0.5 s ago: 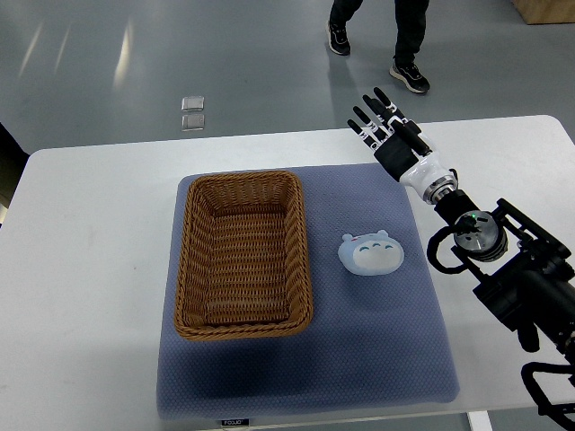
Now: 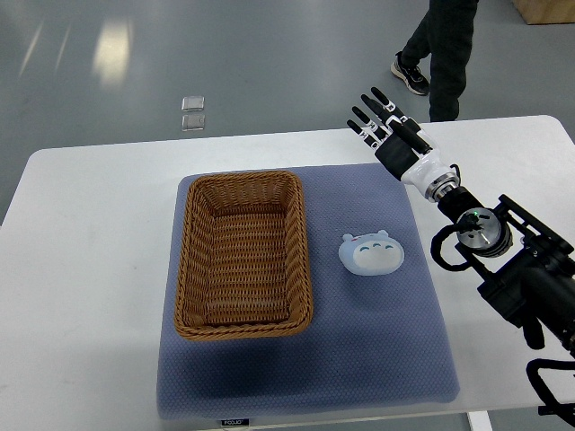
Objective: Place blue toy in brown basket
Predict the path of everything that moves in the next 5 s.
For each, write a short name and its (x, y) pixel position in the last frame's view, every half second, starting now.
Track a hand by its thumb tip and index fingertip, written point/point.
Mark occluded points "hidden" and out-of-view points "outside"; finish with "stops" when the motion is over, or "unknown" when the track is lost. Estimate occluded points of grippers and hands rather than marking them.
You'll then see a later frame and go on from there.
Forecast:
light blue plush toy: (371, 254) (371, 254) (371, 254) (371, 254) (371, 254) (366, 256) (364, 259) (374, 228) (307, 221) (248, 221) (232, 246)
black and white robot hand: (394, 124)/(374, 89) (391, 167)/(368, 135) (387, 211)/(362, 180) (382, 249)/(356, 220) (375, 264)/(351, 233) (368, 274)/(345, 244) (362, 272)/(346, 250) (370, 233)/(358, 214) (303, 226)/(289, 206) (244, 226)/(229, 206) (229, 254)/(212, 234)

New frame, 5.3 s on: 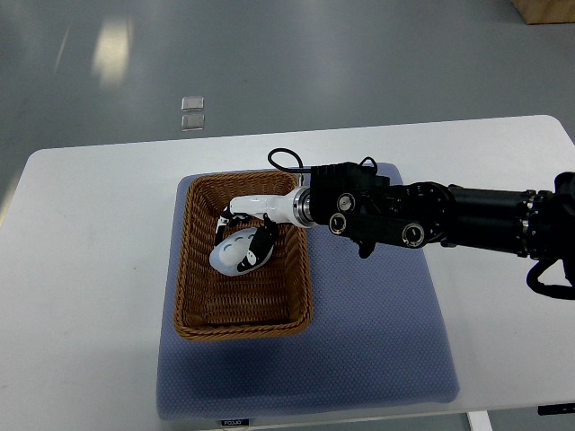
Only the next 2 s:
black and white robot hand: (240, 268)/(217, 243) (230, 230)/(203, 201) (273, 129)/(262, 91) (411, 101)/(389, 60) (460, 137)/(445, 102)

